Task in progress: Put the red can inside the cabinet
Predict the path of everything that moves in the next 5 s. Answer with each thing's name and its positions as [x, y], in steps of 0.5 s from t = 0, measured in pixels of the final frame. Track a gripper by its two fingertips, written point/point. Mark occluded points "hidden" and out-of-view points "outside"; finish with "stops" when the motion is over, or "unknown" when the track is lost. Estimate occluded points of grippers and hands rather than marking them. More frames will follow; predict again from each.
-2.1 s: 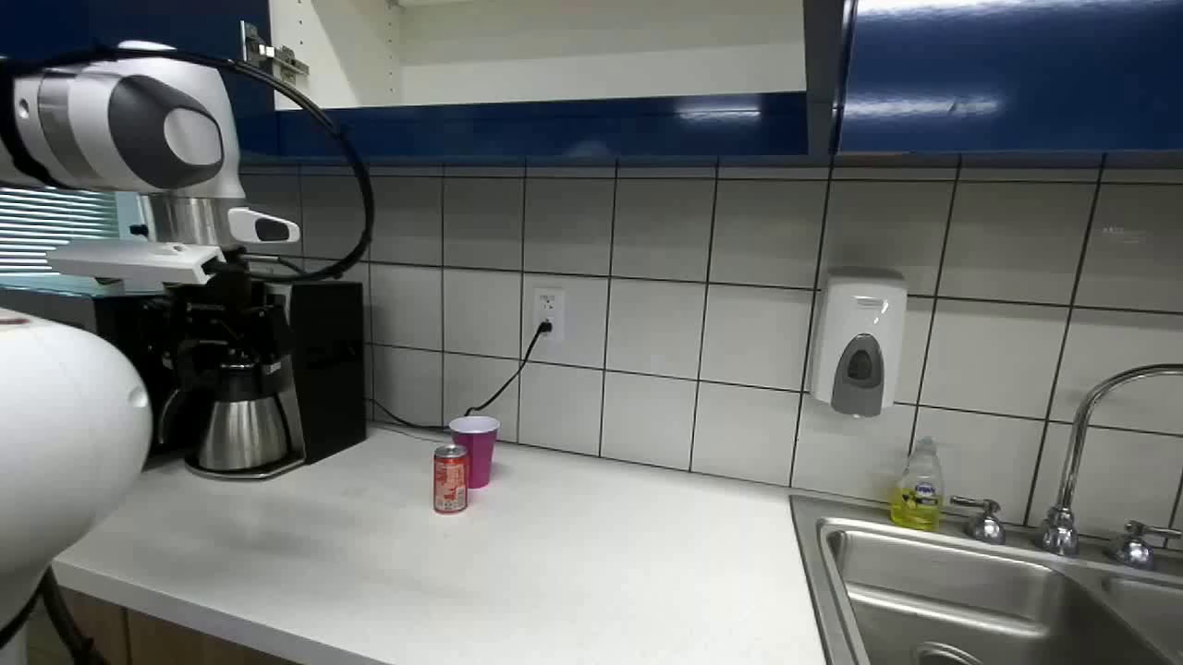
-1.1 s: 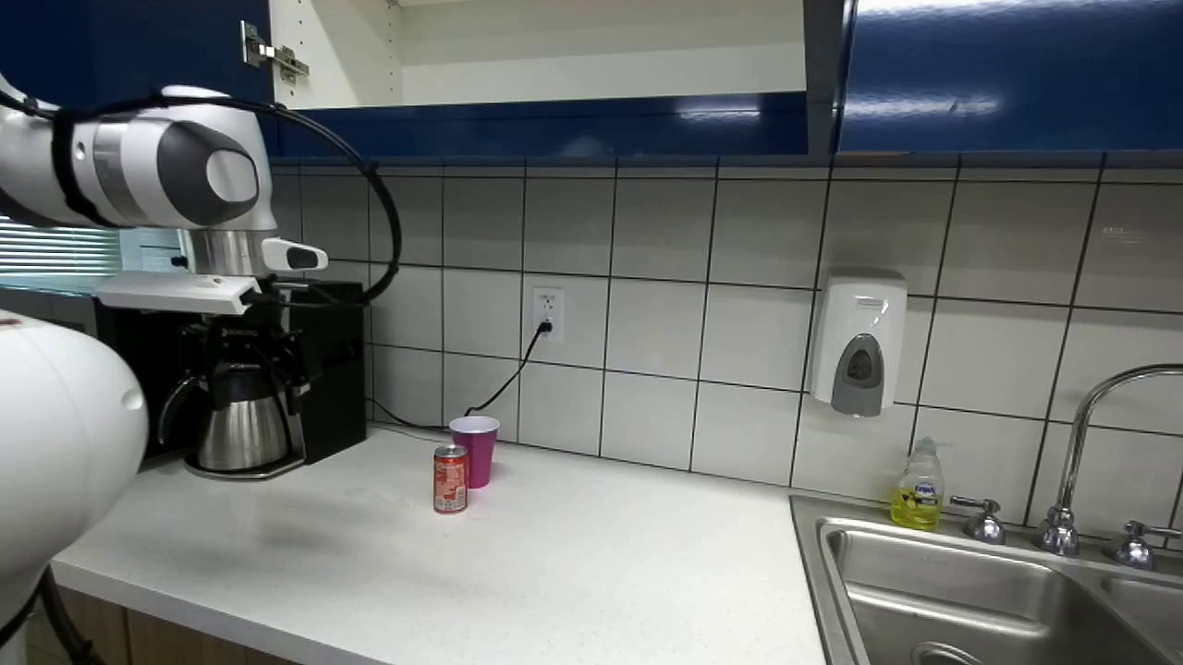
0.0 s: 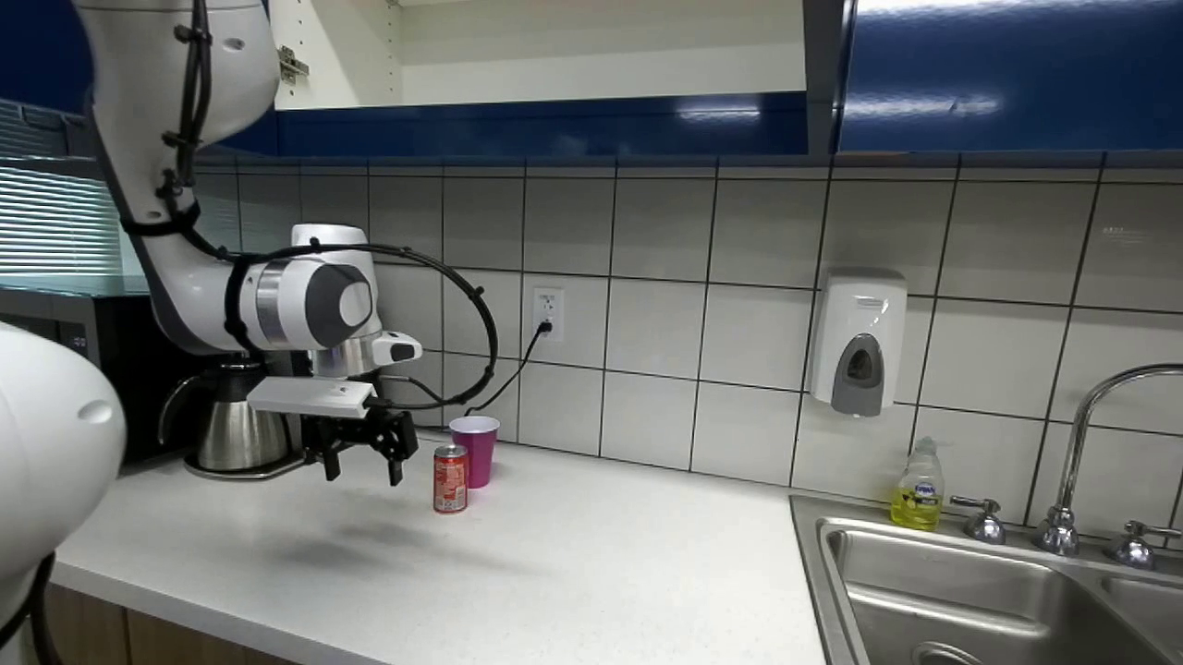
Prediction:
gripper: [395, 480]/[335, 478] [430, 485]/[374, 485] [444, 480]/[391, 480] [447, 474]/[397, 473] [454, 476]/[406, 475] [461, 476]/[413, 475] [465, 476]/[418, 475] [469, 472]/[423, 472] [471, 471]/[426, 471] stops

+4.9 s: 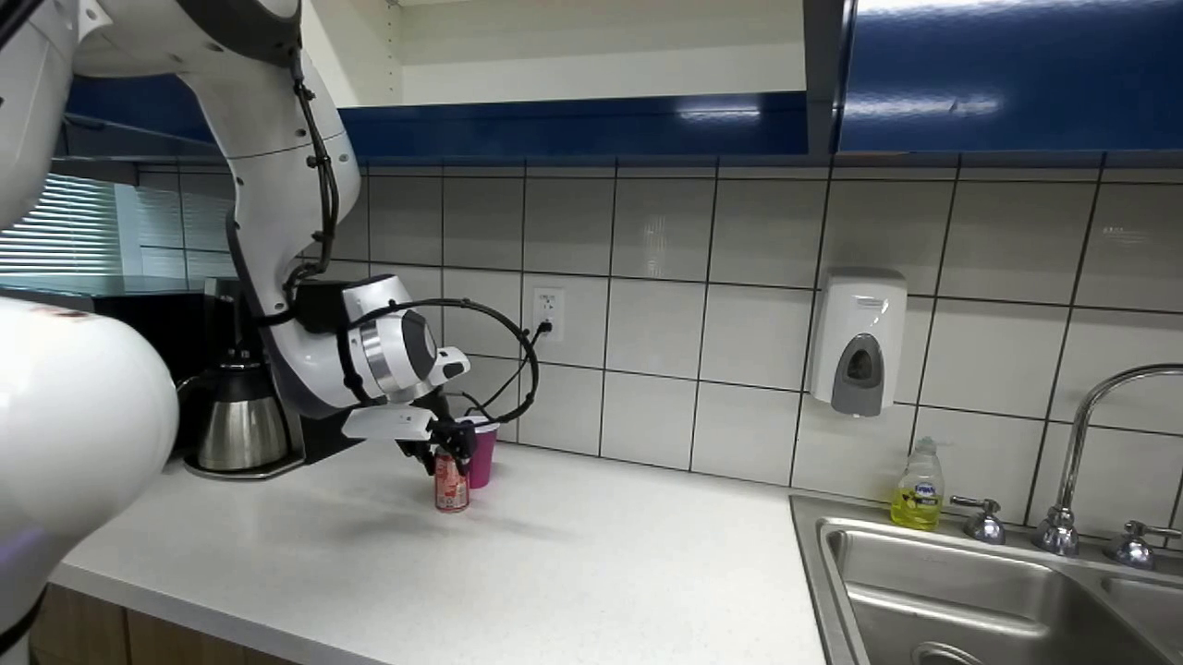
red soda can: [451, 478] [443, 477] [419, 463] [384, 436] [343, 393] [312, 337] [305, 273] [310, 206] [317, 141] [331, 95] [348, 69]
gripper: [464, 471]/[434, 472] [460, 470]/[430, 471] [437, 457]/[405, 458] [403, 433]/[369, 434] [357, 384]/[321, 385] [320, 328]/[283, 330] [320, 260]/[283, 264] [326, 194]/[290, 199] [334, 125]/[299, 132] [346, 79]/[312, 87] [364, 53]/[332, 63]

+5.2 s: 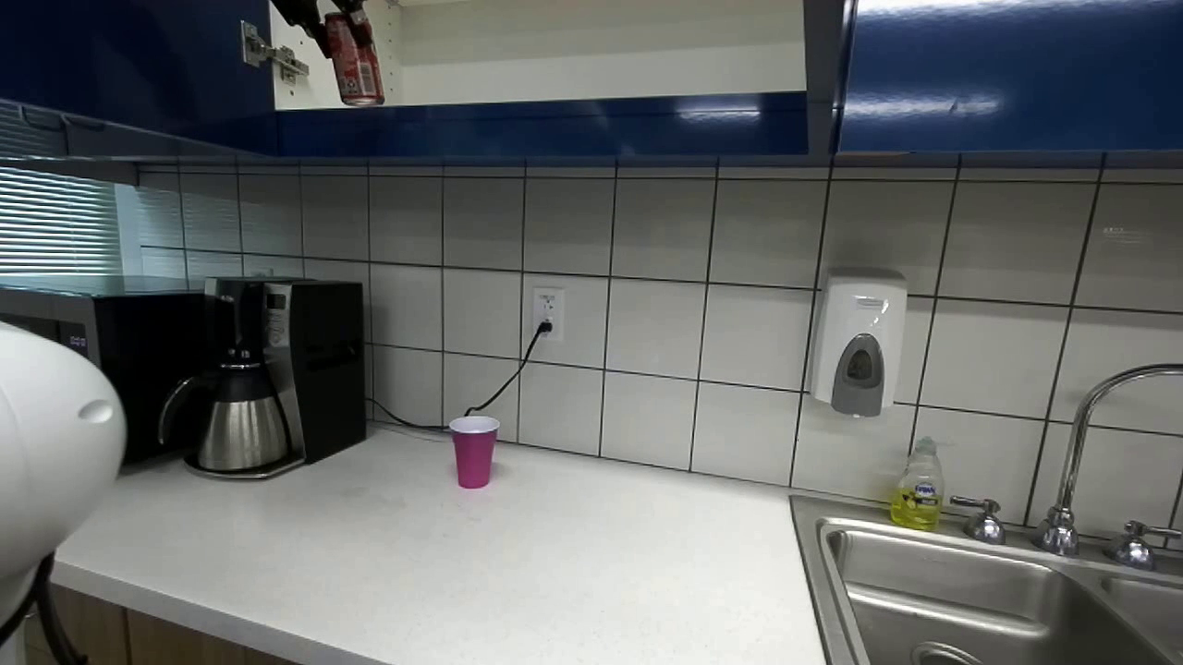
red soda can: [355, 59] [367, 48] [381, 44] [396, 51] [408, 66] [415, 72] stops
gripper: [369, 44]/[337, 54] [379, 29]/[348, 40] [394, 28]/[364, 39] [410, 36]/[381, 46] [424, 58]/[395, 67] [433, 57]/[397, 67] [434, 53]/[392, 64] [405, 61]/[361, 70] [369, 72]/[320, 82] [337, 114]/[285, 124] [354, 208]/[303, 215]

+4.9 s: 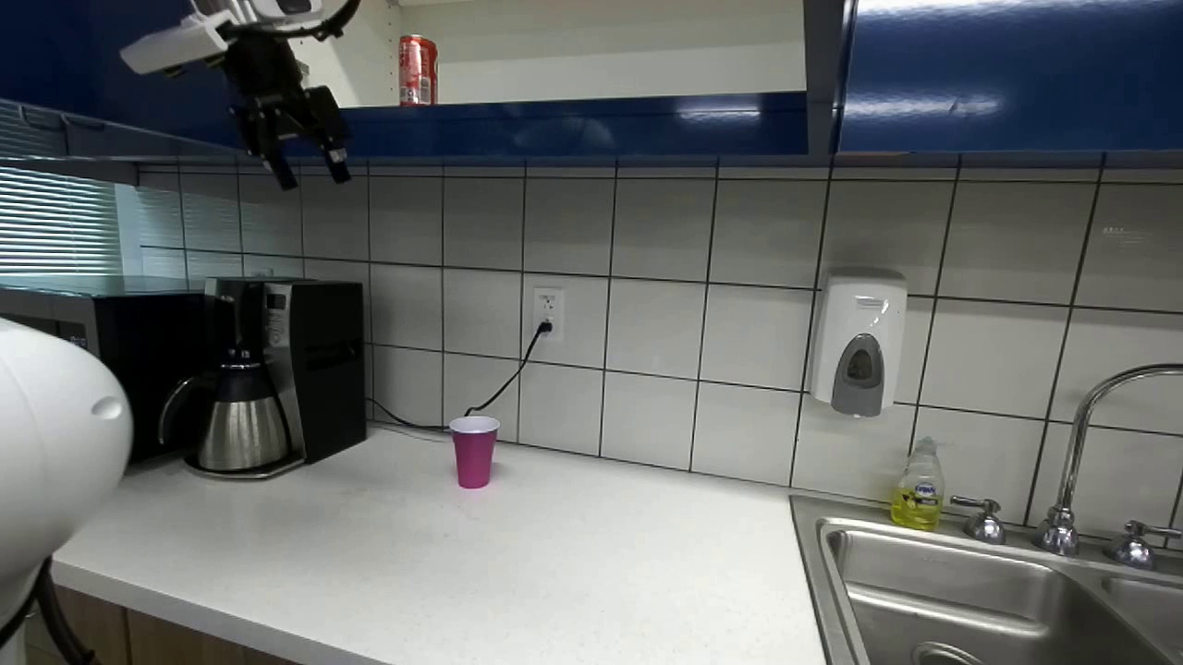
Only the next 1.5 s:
gripper: [346, 181]/[294, 188] [377, 272]/[327, 275] [390, 333]/[341, 333] [387, 352]/[337, 351]

